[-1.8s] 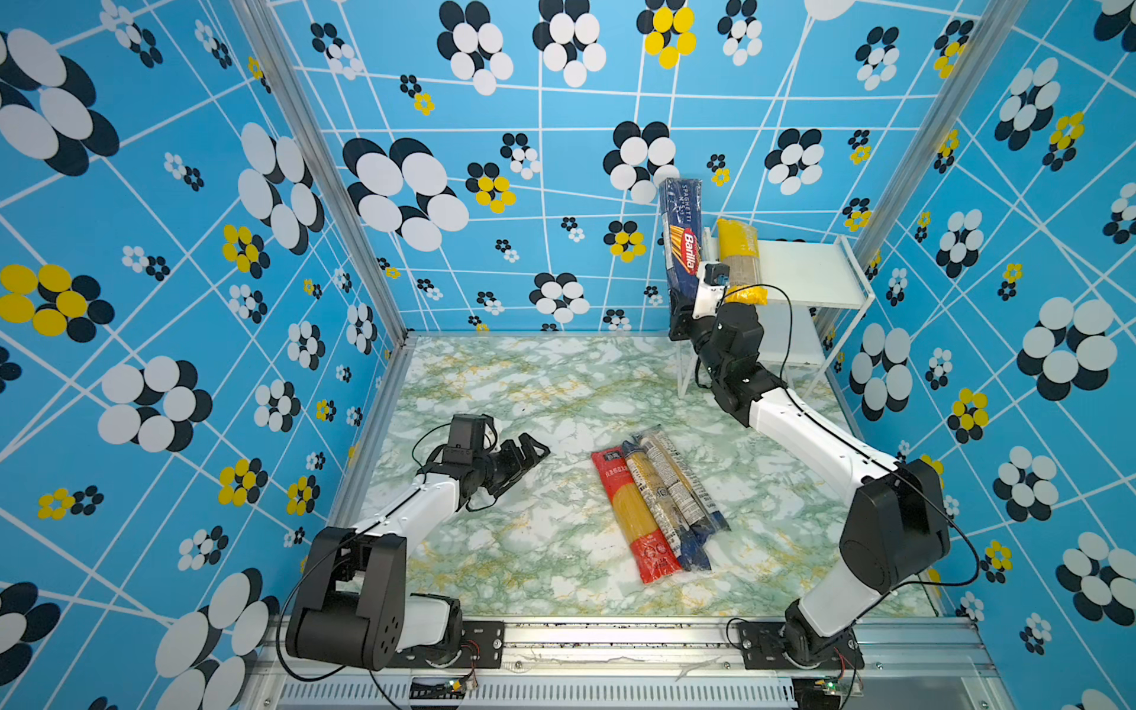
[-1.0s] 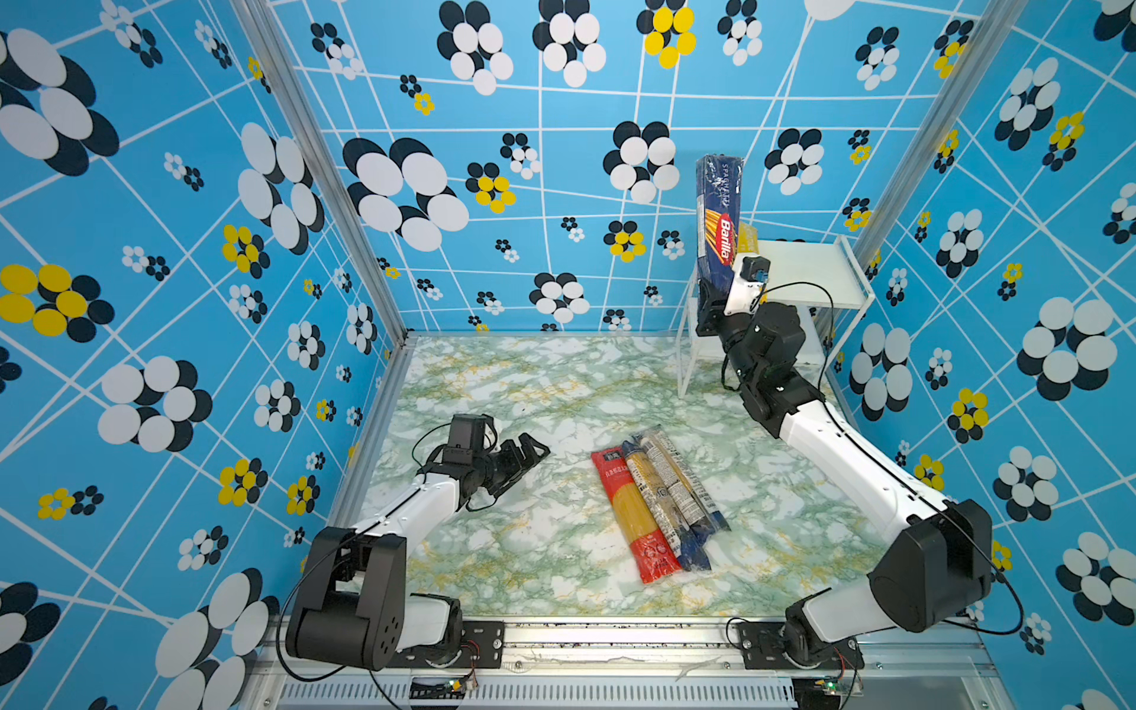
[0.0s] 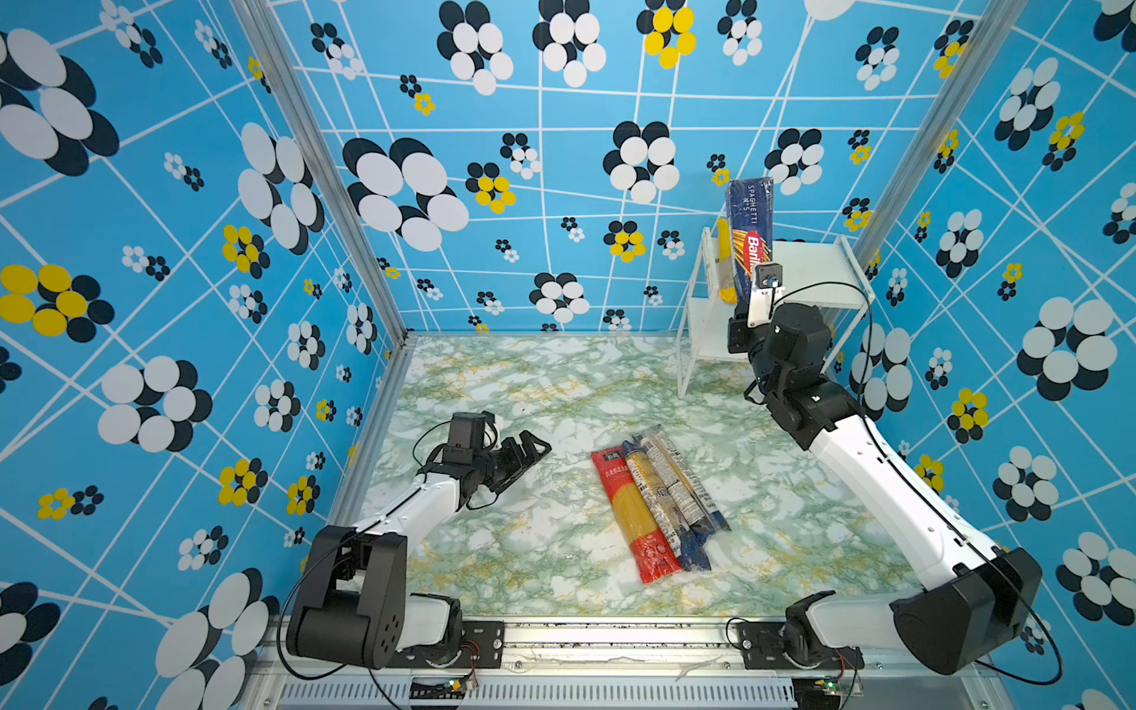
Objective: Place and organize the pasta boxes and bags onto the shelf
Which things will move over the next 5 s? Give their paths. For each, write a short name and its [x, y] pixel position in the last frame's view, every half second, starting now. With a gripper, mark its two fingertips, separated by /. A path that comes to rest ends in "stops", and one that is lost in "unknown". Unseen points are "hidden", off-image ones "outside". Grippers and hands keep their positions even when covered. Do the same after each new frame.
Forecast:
blue Barilla spaghetti bag: [751, 245] [785, 239] [814, 227] [823, 227] [818, 233] [813, 238] [809, 243] [806, 249] stops
robot's right gripper: [742, 298]/[762, 296] [771, 290]/[793, 289] [796, 283]/[819, 284] [800, 283]/[823, 283] [802, 288]/[825, 286] [801, 290]/[823, 288] [798, 293]/[819, 291] stops

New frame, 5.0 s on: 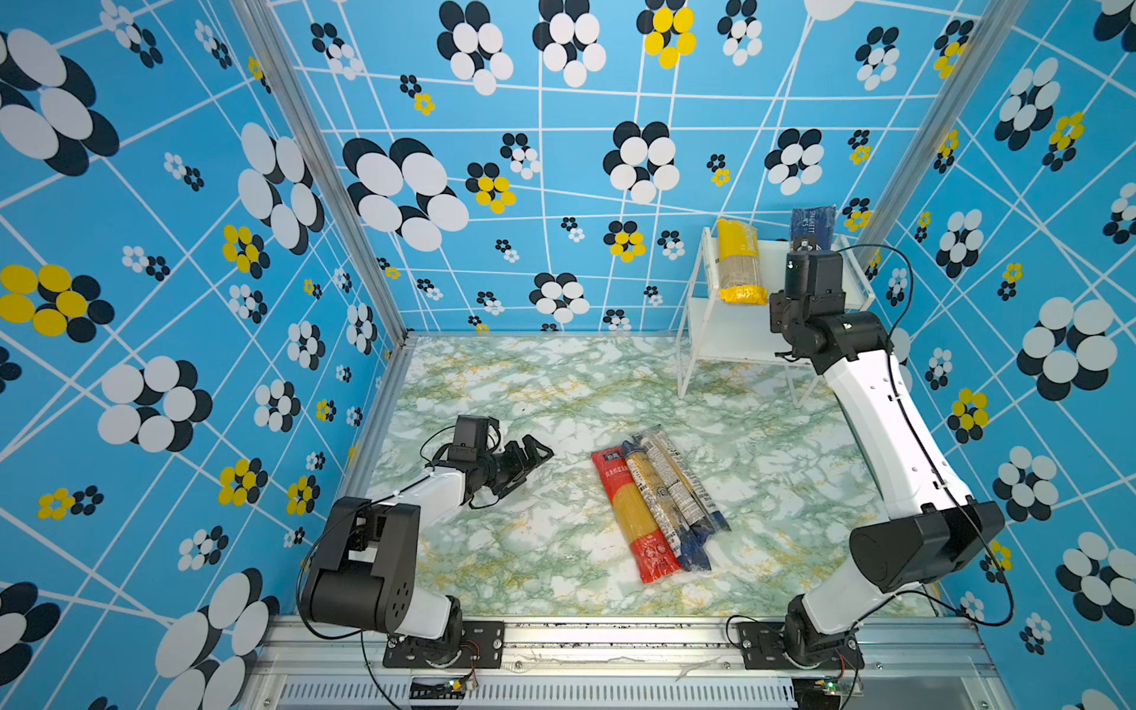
robot's right gripper: [796, 299]/[817, 297] [793, 294]/[814, 293] [800, 292]/[821, 291] [798, 296]/[819, 295] [797, 294]/[818, 294] [796, 287]/[817, 286] [795, 287]/[816, 285] [779, 300]/[798, 301] [780, 309]/[799, 312] [782, 303]/[801, 307] [803, 270]/[824, 272]

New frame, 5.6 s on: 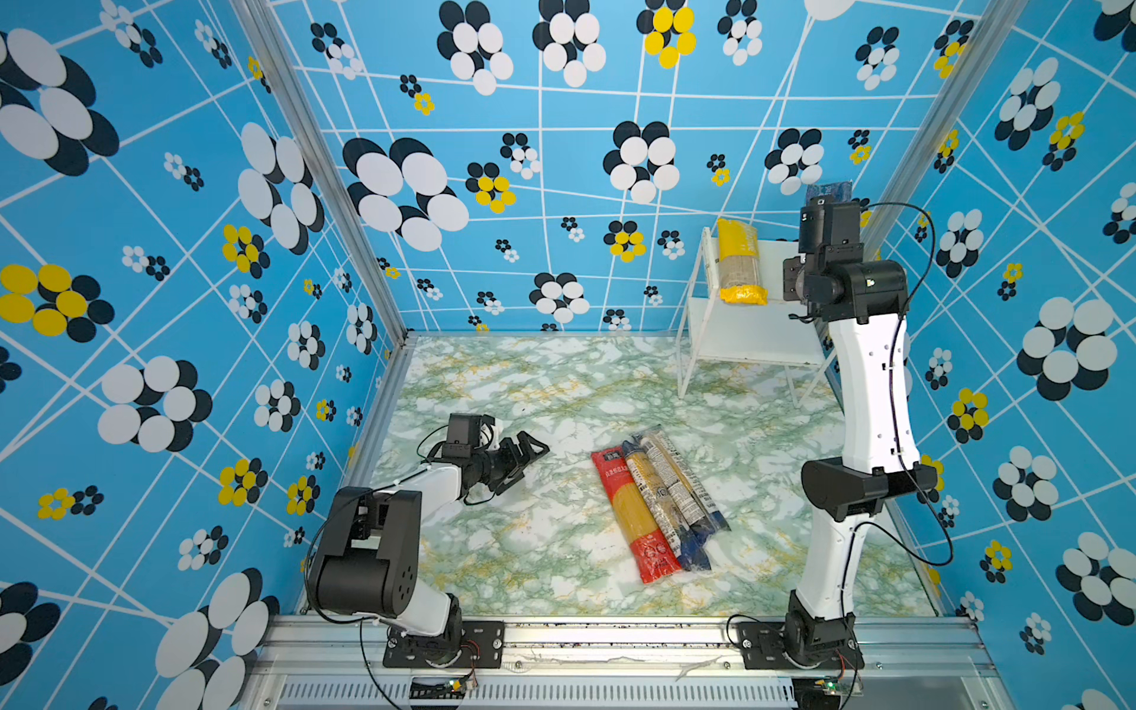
blue Barilla spaghetti bag: [822, 238] [824, 238] [817, 240] [809, 247] [795, 268] [788, 286] [793, 286] [798, 281] stops
robot's right gripper: [812, 272]/[834, 270] [816, 273]/[838, 270] [811, 275]/[832, 271] [804, 280]/[825, 275] [793, 292]/[814, 288] [777, 311]/[797, 309] [777, 325]/[797, 326] [778, 319]/[795, 324] stops

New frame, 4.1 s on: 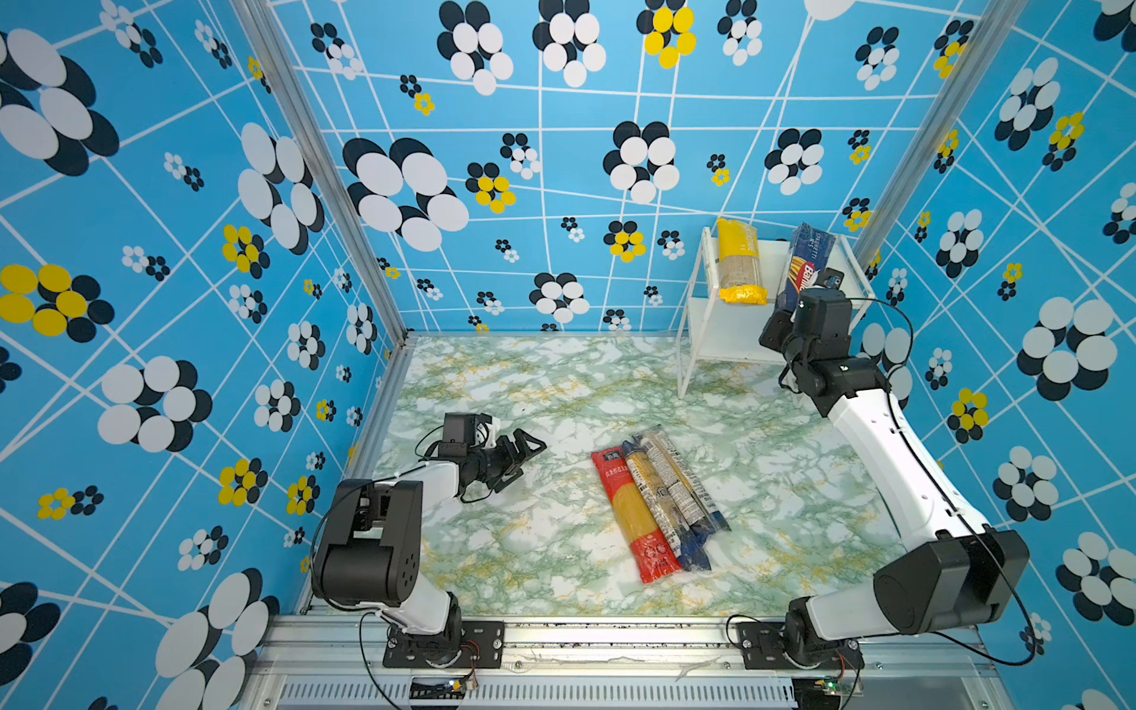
blue Barilla spaghetti bag: [802, 277] [802, 278] [801, 280] [803, 273] [808, 256] [812, 248] [811, 258] [808, 265] stops
robot's right gripper: [777, 314]/[794, 320] [777, 311]/[794, 317] [777, 315]/[794, 321] [785, 316]/[802, 322] [792, 288]/[811, 293] [796, 274]/[816, 277] [796, 279]/[815, 283] stops

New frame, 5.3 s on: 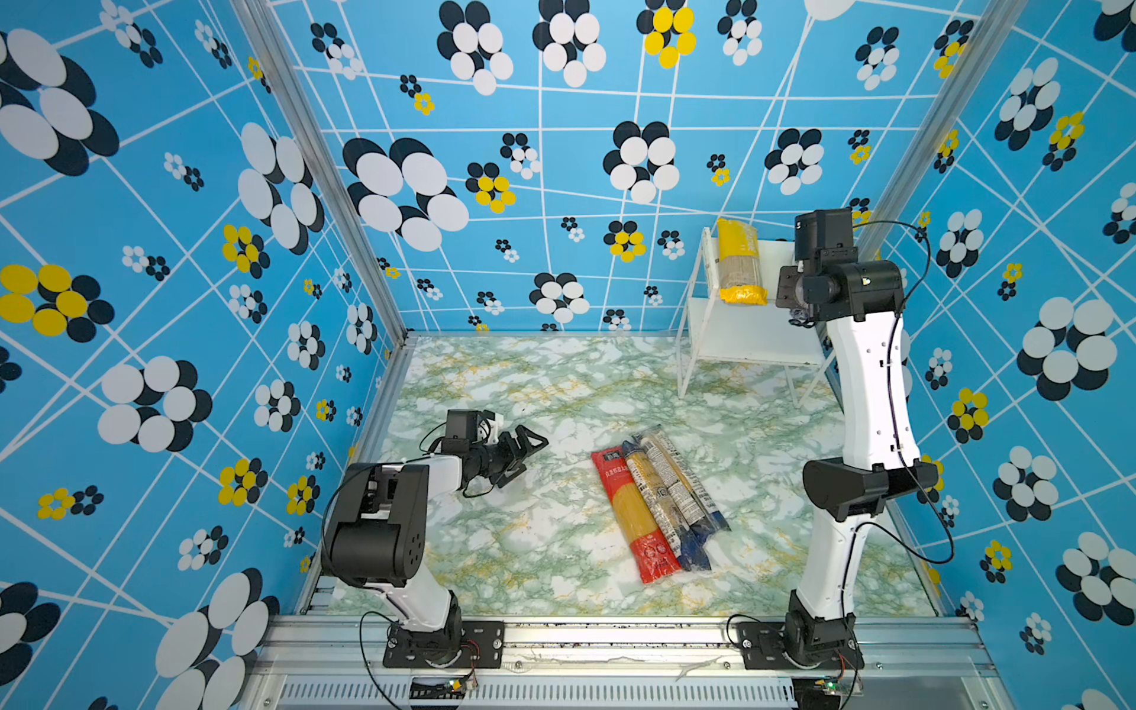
blue Barilla spaghetti bag: [809, 270] [801, 272] [797, 275] [790, 290] stops
robot's right gripper: [801, 287]/[821, 288] [791, 287]/[810, 284] [785, 286]/[809, 282] [784, 283]/[811, 279] [784, 279]/[813, 274] [766, 310]/[800, 303] [758, 388]/[784, 382] [739, 405]/[759, 398] [757, 384]/[770, 381] [769, 372]/[778, 371] [787, 359]/[794, 358]

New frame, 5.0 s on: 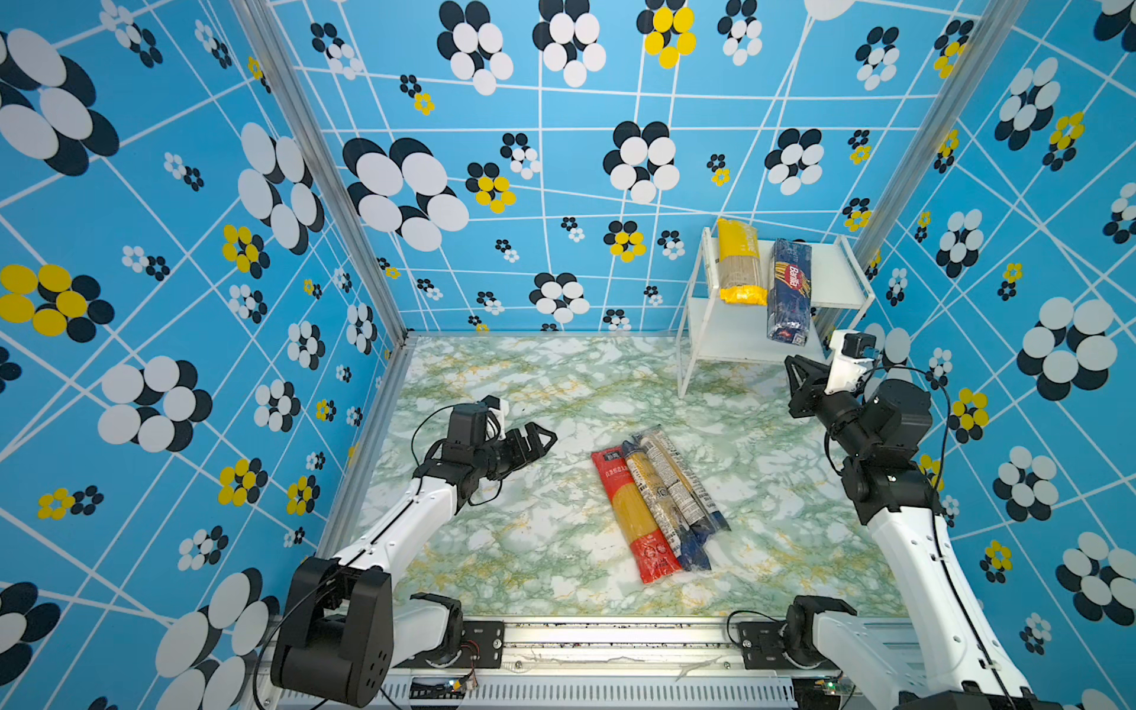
robot's right gripper: [787, 359]/[794, 358] [790, 332]/[796, 332] [790, 328]/[795, 327] [793, 332]/[799, 332] [787, 343]/[793, 343] [787, 341]/[794, 341] [793, 334]/[801, 334] [799, 330]/[807, 330] [798, 325]/[822, 326] stops

